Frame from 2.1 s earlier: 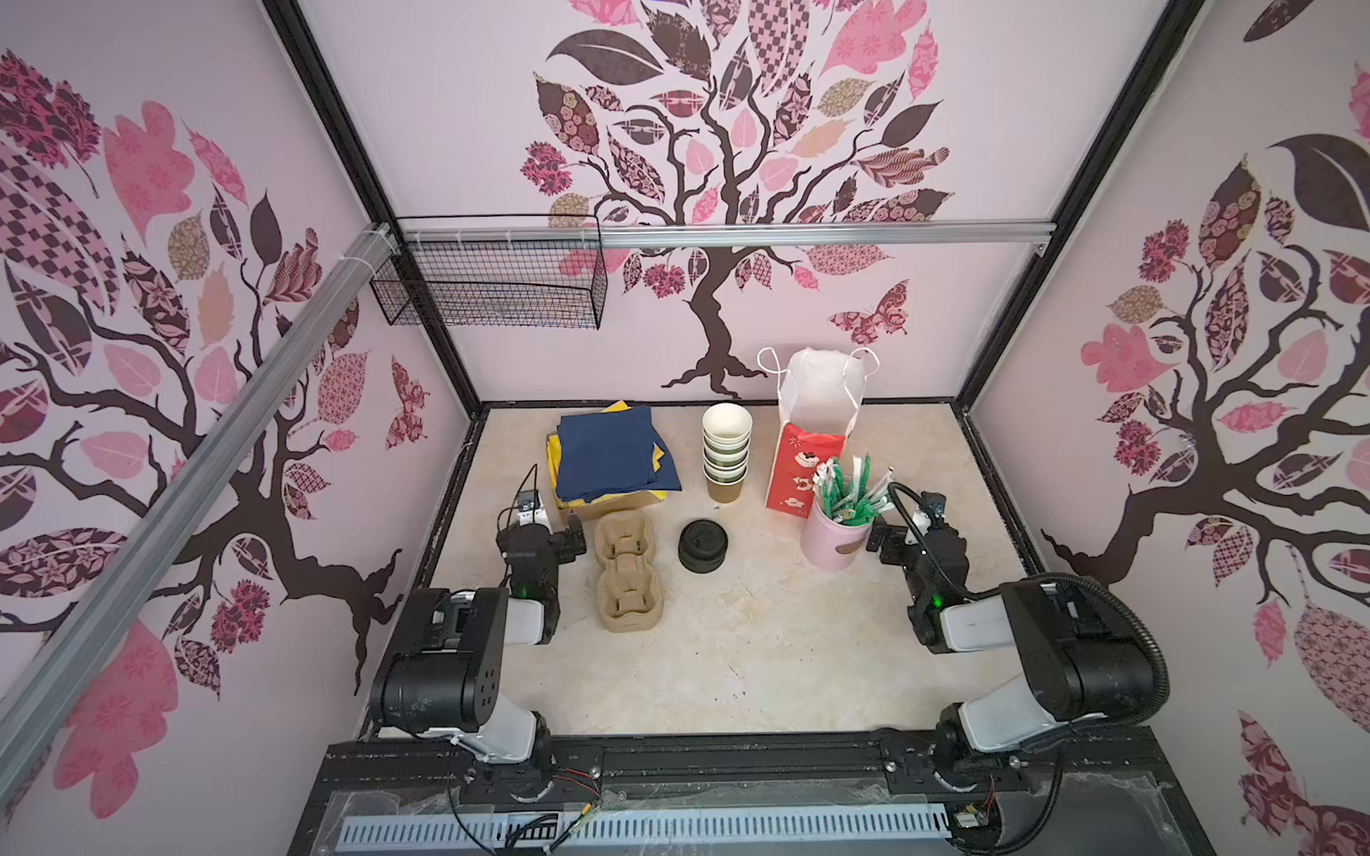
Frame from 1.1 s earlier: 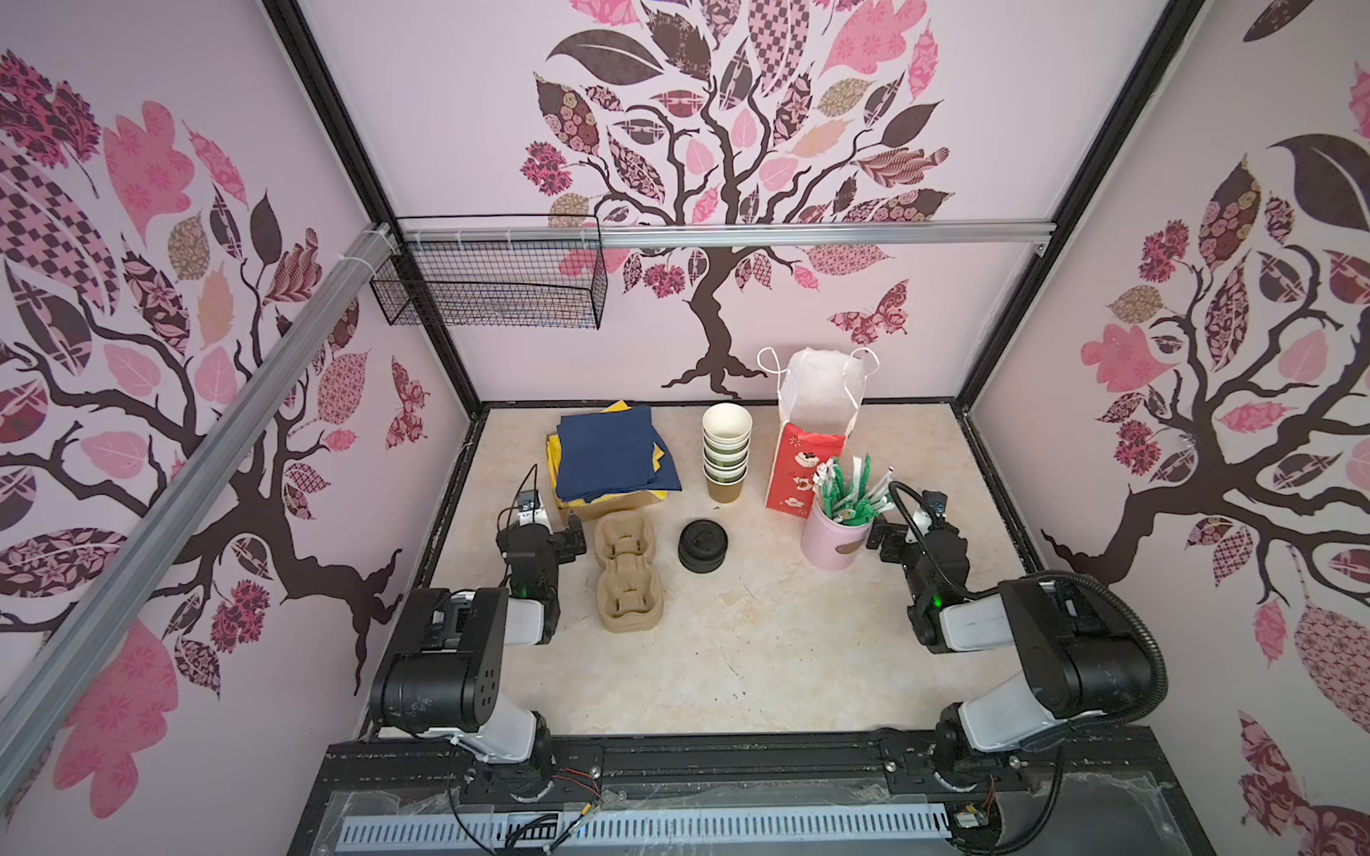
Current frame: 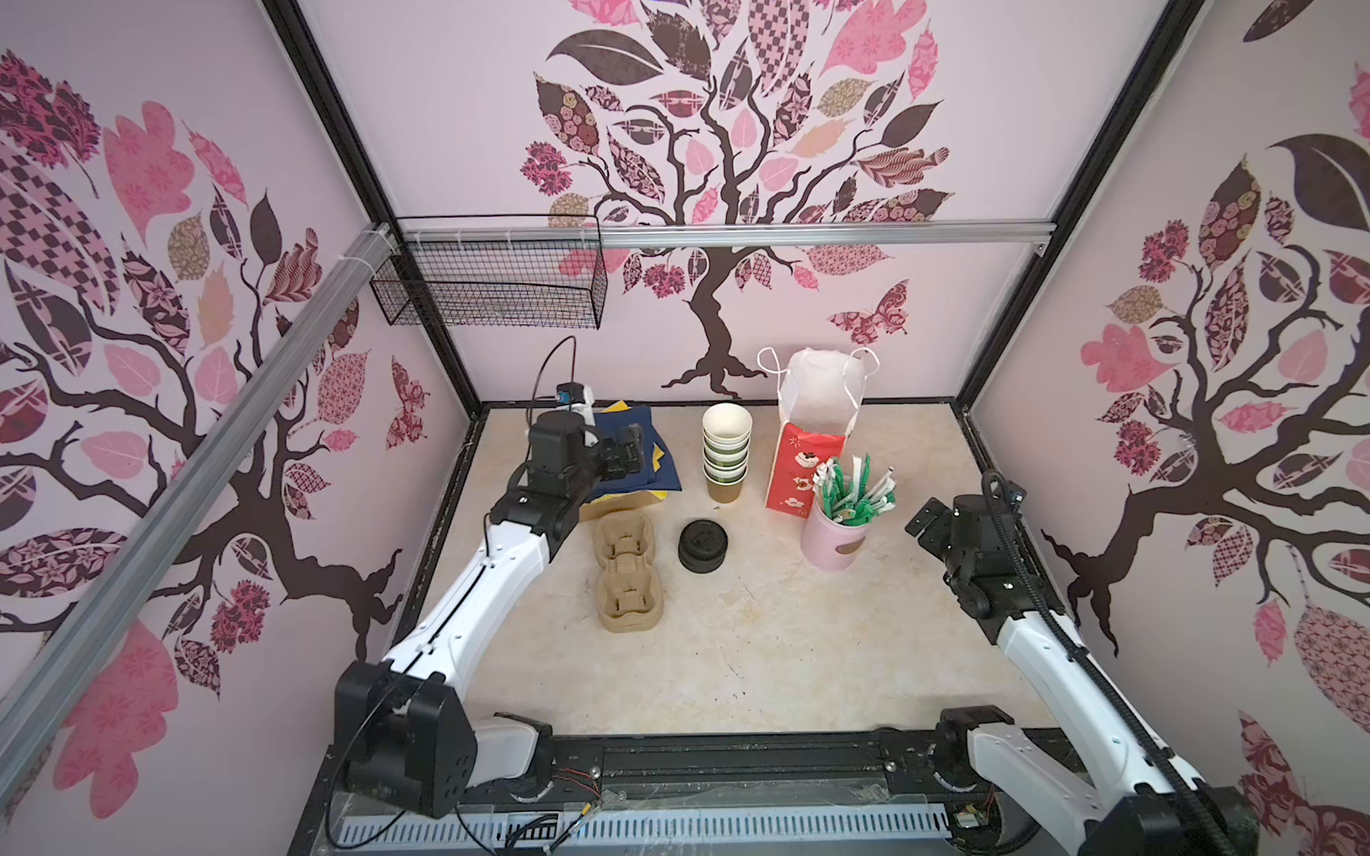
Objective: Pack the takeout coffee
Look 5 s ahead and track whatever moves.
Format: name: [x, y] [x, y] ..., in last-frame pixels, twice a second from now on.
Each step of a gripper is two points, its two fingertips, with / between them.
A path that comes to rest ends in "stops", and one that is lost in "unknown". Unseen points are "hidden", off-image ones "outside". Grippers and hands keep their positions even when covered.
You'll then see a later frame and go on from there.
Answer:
robot's left gripper: [591, 439]/[640, 432] [666, 421]/[705, 413] [694, 403]/[717, 400] [697, 408]/[709, 407] [697, 411]/[706, 410] [700, 417]/[701, 416] [698, 412]/[699, 412] [712, 416]/[713, 416] [707, 417]/[715, 418] [714, 411]/[715, 411] [711, 406]/[718, 407]

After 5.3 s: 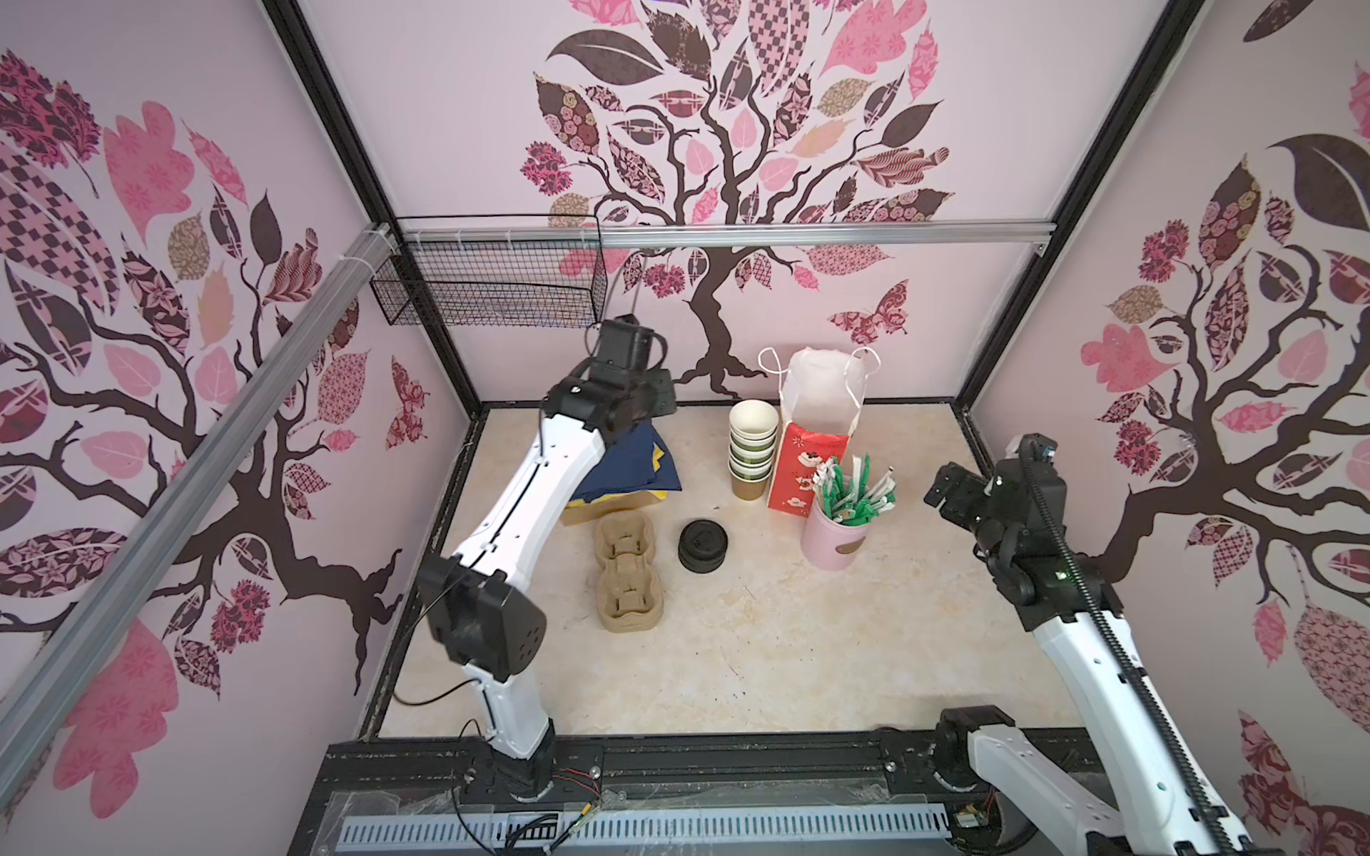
green paper cup: [753, 428] [753, 428] [753, 428] [753, 428] [753, 428] [753, 428] [753, 428] [753, 428] [752, 428] [745, 430] [728, 441]
stack of paper cups: [751, 454] [751, 454] [751, 454] [751, 454] [751, 454] [751, 454] [751, 454] [751, 454] [751, 454] [743, 457] [728, 469]
robot's left gripper: [652, 392]/[663, 390] [600, 436]/[615, 430] [594, 459]/[608, 451] stops
robot's right gripper: [940, 470]/[995, 497] [875, 399]/[924, 411] [792, 393]/[834, 396] [737, 403]/[770, 402] [718, 403]/[744, 401] [719, 411]/[741, 408] [720, 417]/[734, 415] [725, 418]/[735, 416] [728, 420]/[732, 419] [723, 422]/[725, 422] [707, 434]/[709, 433]

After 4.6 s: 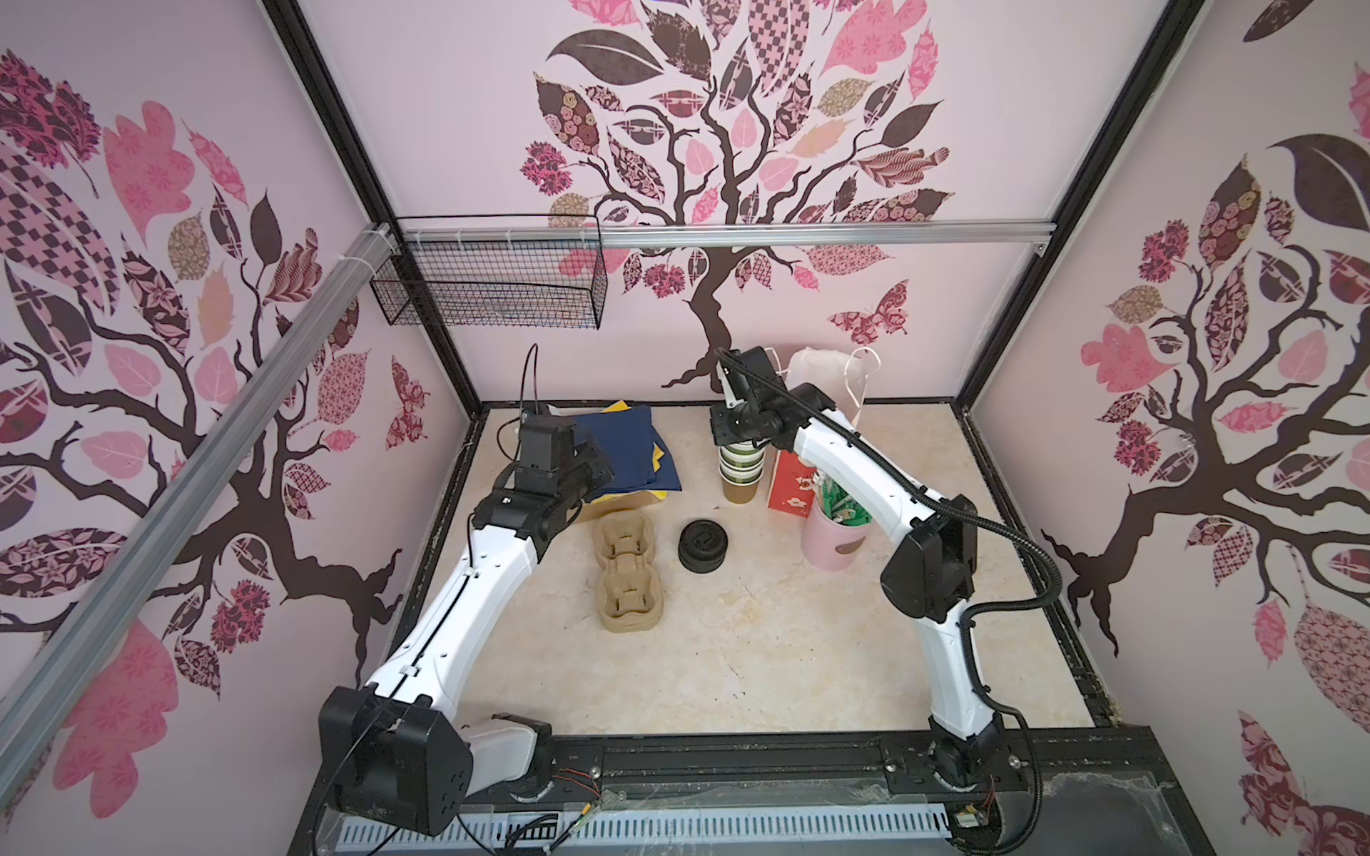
green paper cup: [743, 430] [727, 442] [726, 447] [726, 447] [726, 447] [726, 447] [726, 447] [732, 439] [745, 415] [777, 503] [786, 568]
robot's left gripper: [592, 461]/[605, 453] [607, 458]/[620, 450] [651, 468]/[662, 460] [686, 466]/[695, 458] [699, 461]/[707, 452] [702, 456]/[709, 444] [703, 459]/[709, 449] [702, 460]/[708, 452] [699, 462]/[708, 451] [664, 438]/[678, 428] [593, 457]/[611, 442]
robot's right gripper: [720, 424]/[721, 424] [707, 435]/[708, 435] [707, 439]/[708, 439] [707, 441]/[708, 440] [707, 437]/[708, 437] [708, 438]/[709, 438] [706, 439]/[708, 439] [709, 420]/[710, 419] [729, 393]/[731, 392] [777, 475]/[778, 474] [773, 591]/[774, 590]

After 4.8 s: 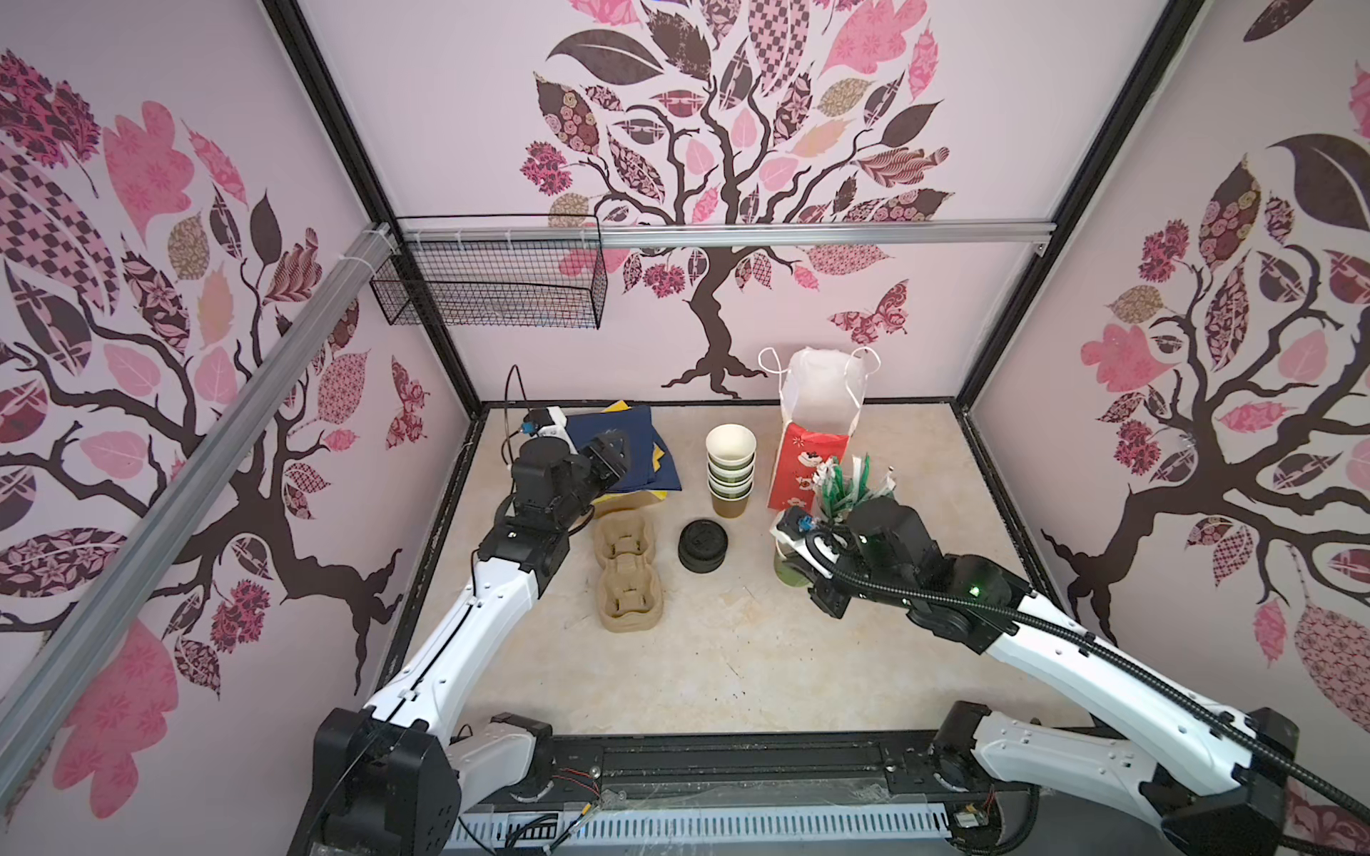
green paper cup: [796, 556] [771, 585] [747, 599] [739, 612] stops
robot's left gripper: [611, 450]/[629, 436] [583, 463]/[601, 447] [581, 468]/[599, 452] [580, 469]/[599, 453] [580, 469]/[599, 452] [623, 495]/[649, 488] [669, 531]/[705, 537] [681, 520]/[724, 537] stops
robot's right gripper: [783, 563]/[784, 562] [763, 613]/[763, 611] [741, 621]/[741, 619] [734, 636]/[734, 634] [721, 624]/[724, 594] [745, 539]/[772, 524] [770, 531]/[803, 521] [785, 520]/[819, 511] stops

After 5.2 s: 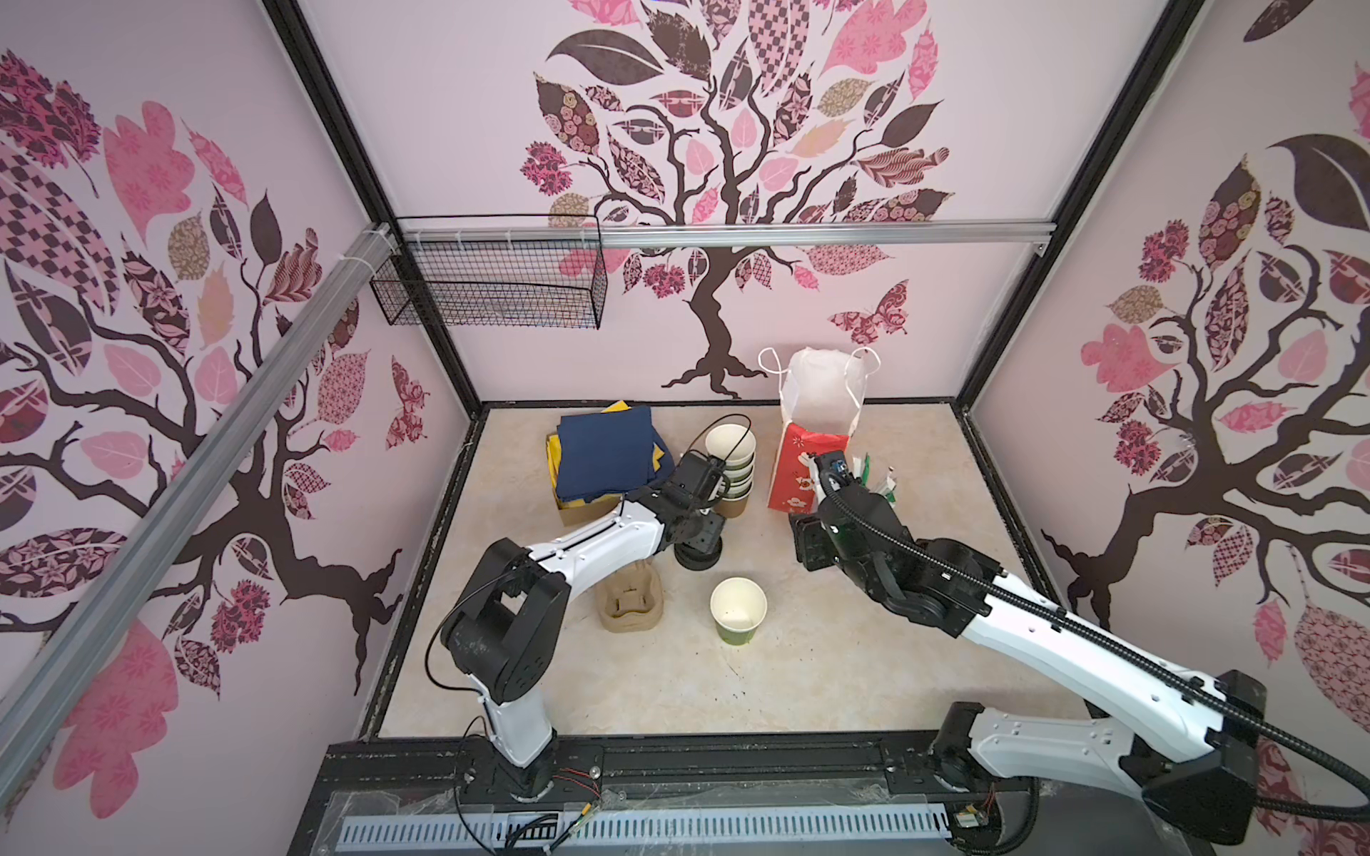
black cup lid: [700, 533] [691, 541] [717, 586] [731, 604] [732, 606] [738, 599] stops
robot's left gripper: [684, 514]/[714, 529] [676, 519]/[707, 535] [709, 567]/[732, 600] [725, 587]/[741, 624] [725, 585]/[742, 623] [739, 569]/[756, 606] [740, 576]/[755, 614] stops
robot's right gripper: [789, 516]/[825, 507] [790, 516]/[826, 506] [808, 511]/[845, 504] [813, 509]/[851, 503] stops

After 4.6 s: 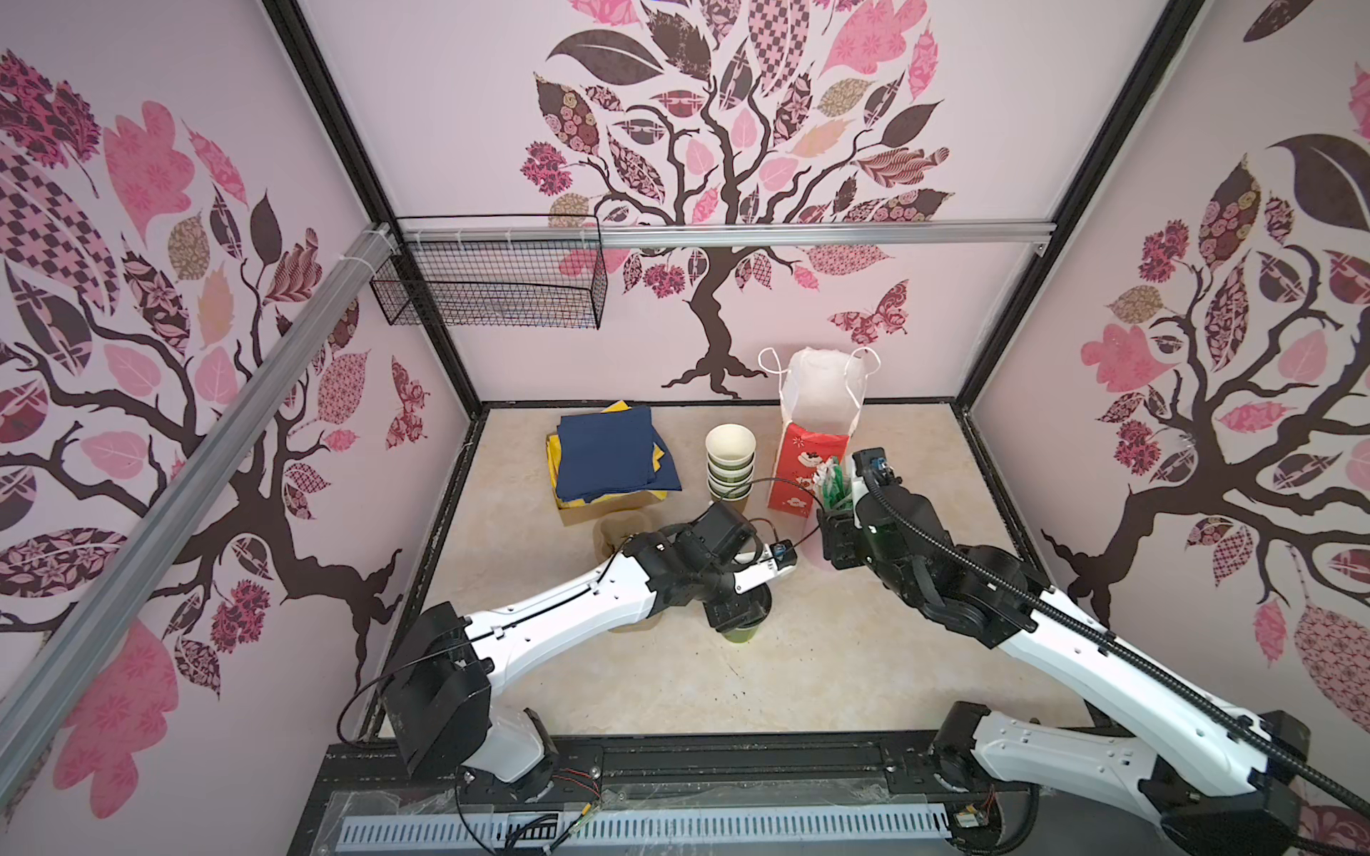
robot's left gripper: [744, 578]/[758, 616] [744, 578]/[757, 616] [744, 570]/[759, 613] [746, 566]/[762, 608] [738, 537]/[762, 580] [672, 531]/[717, 551] [664, 565]/[697, 568] [678, 582]/[701, 588] [685, 589]/[705, 596] [693, 599]/[712, 606] [694, 601]/[711, 608]
robot's right gripper: [818, 512]/[856, 505] [820, 511]/[858, 505] [820, 511]/[858, 505] [820, 511]/[858, 505] [821, 515]/[859, 509] [777, 546]/[811, 535] [760, 577]/[787, 568] [755, 578]/[779, 570] stops

